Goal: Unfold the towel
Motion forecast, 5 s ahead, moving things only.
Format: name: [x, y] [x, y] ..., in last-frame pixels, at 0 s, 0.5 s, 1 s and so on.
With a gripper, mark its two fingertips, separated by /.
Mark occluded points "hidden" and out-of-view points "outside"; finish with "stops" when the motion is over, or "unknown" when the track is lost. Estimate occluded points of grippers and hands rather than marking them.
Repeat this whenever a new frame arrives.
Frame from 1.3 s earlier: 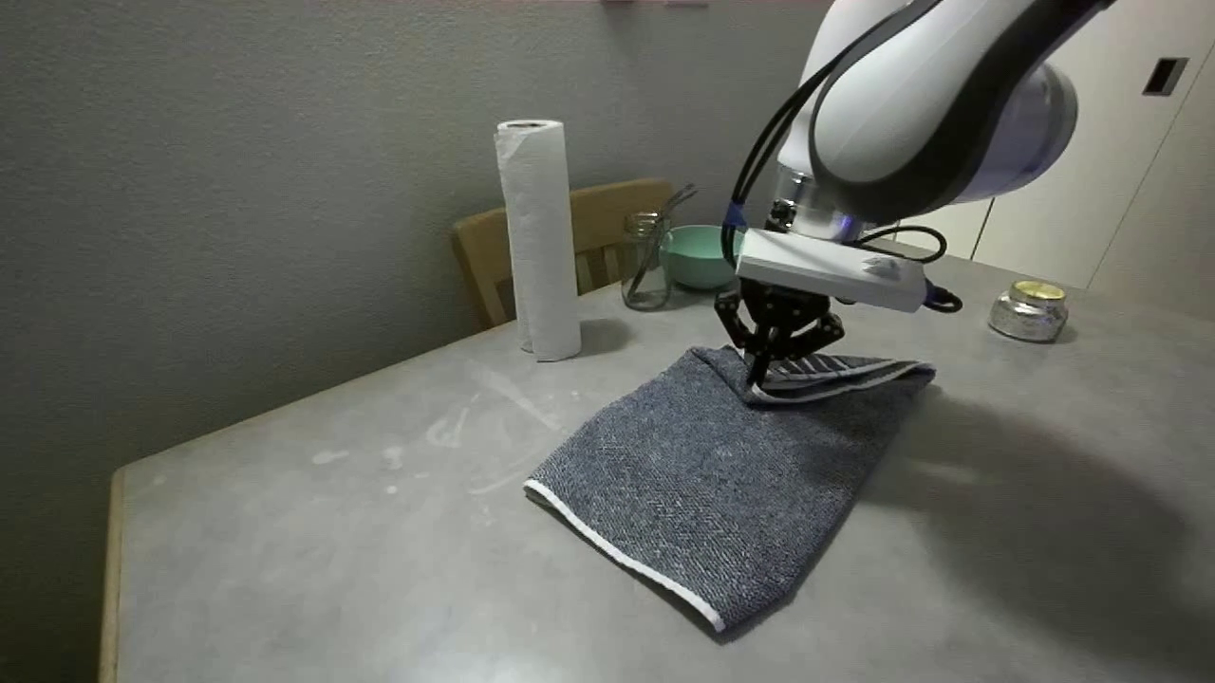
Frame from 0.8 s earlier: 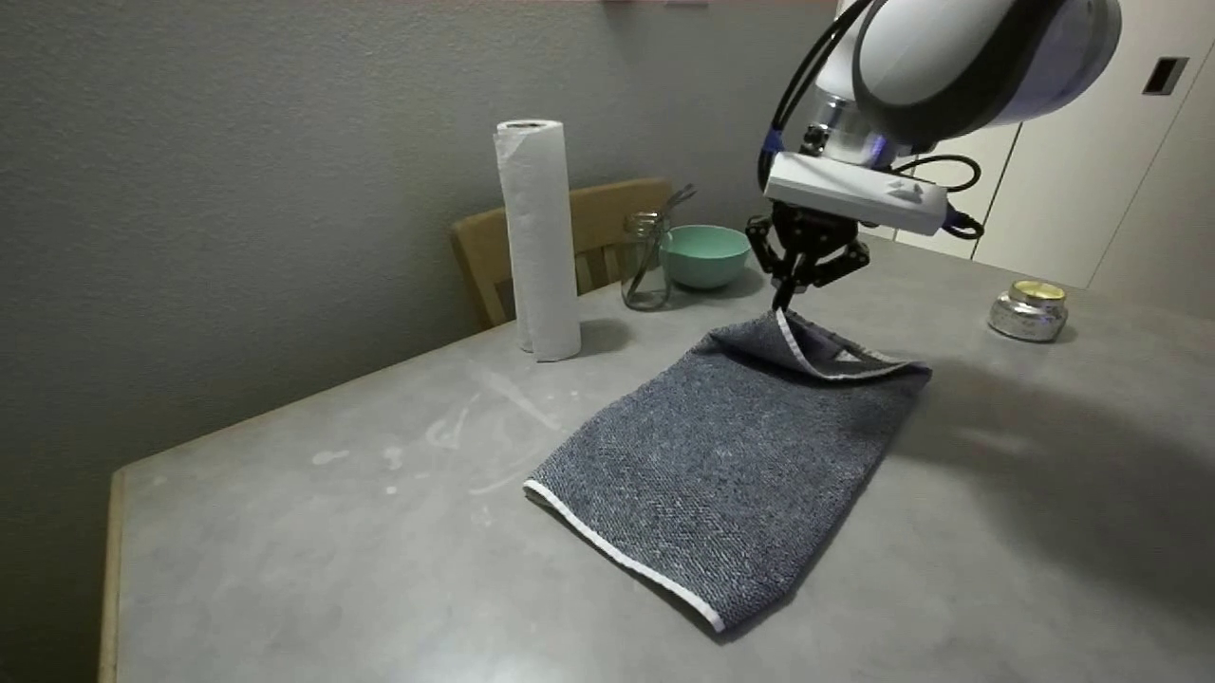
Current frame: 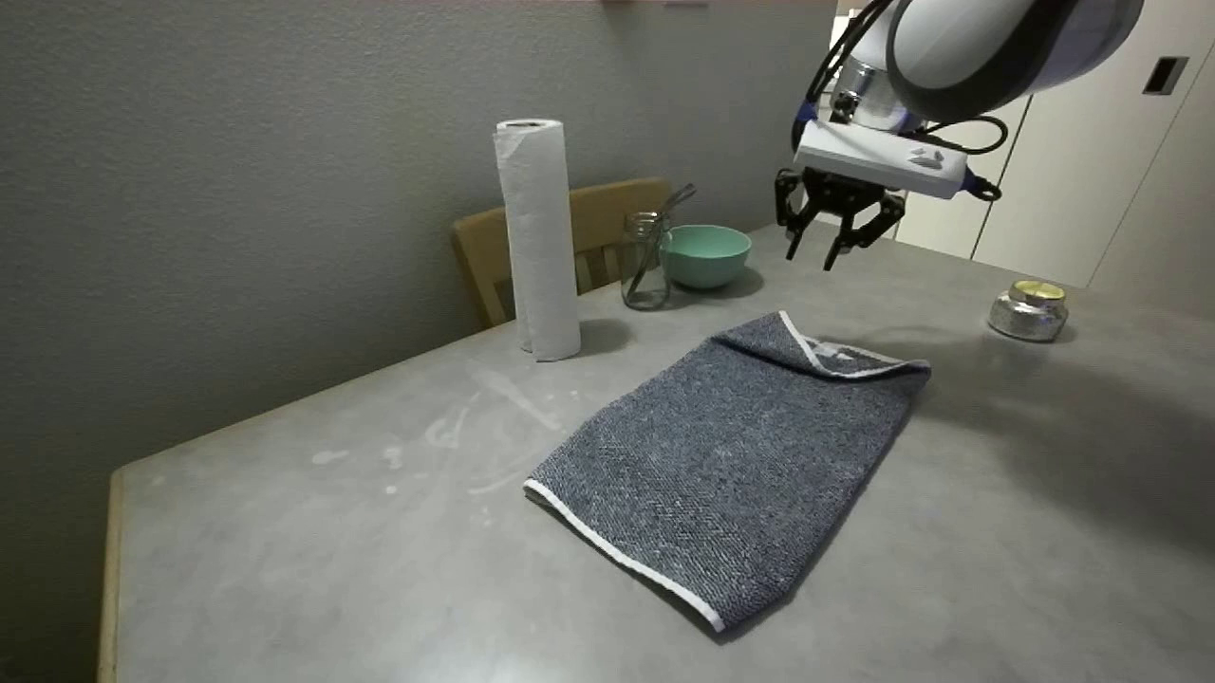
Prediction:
gripper: [824, 265]/[792, 256] [817, 317]/[744, 301] [817, 355]/[740, 341] [840, 339]/[766, 328] [838, 352]/[778, 343] [819, 345]/[799, 343] [814, 333]/[813, 333] [826, 329]/[796, 325] [839, 322]/[772, 313] [832, 321]/[762, 312] [851, 306]/[781, 298]

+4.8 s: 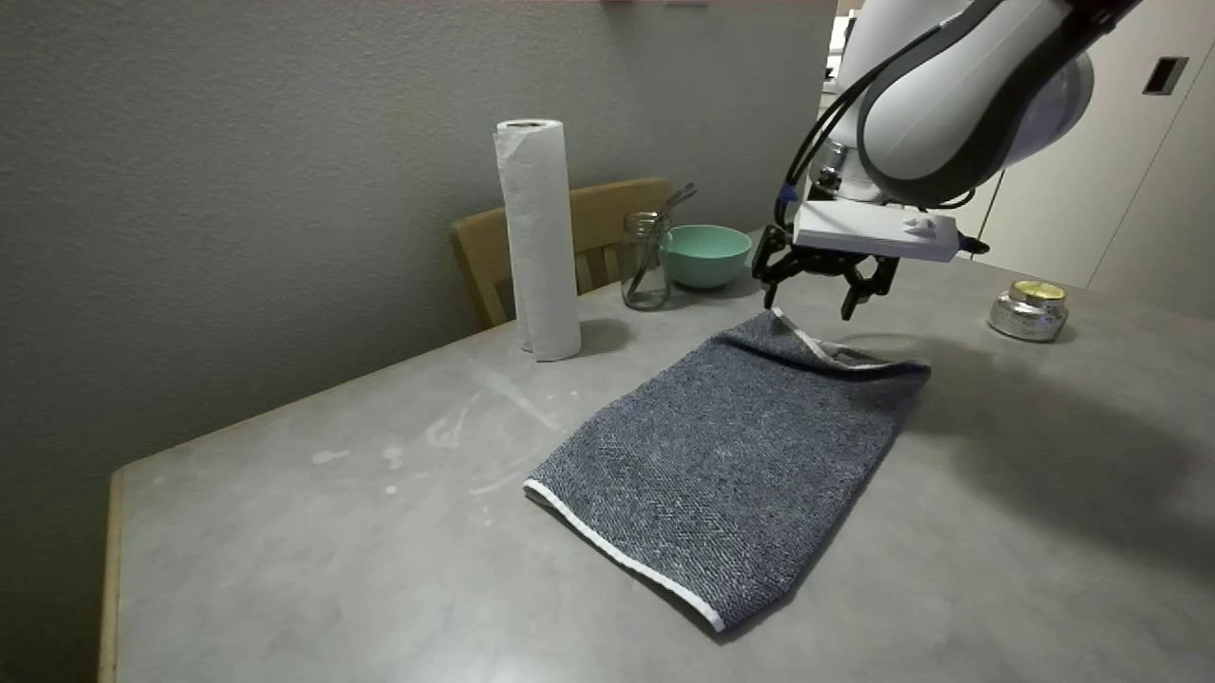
blue-gray towel with white trim: [731, 457] [731, 457] [731, 457] [731, 457] [731, 457] [731, 457] [731, 457] [742, 443] [750, 433] stops
gripper: [841, 314]/[770, 306] [841, 311]/[771, 302] [818, 335]/[745, 325] [817, 355]/[745, 346] [811, 356]/[749, 348] [789, 355]/[766, 352] [788, 343]/[786, 343] [821, 309]/[820, 309] [831, 318]/[806, 315] [809, 321]/[746, 317] [777, 300]/[702, 303]

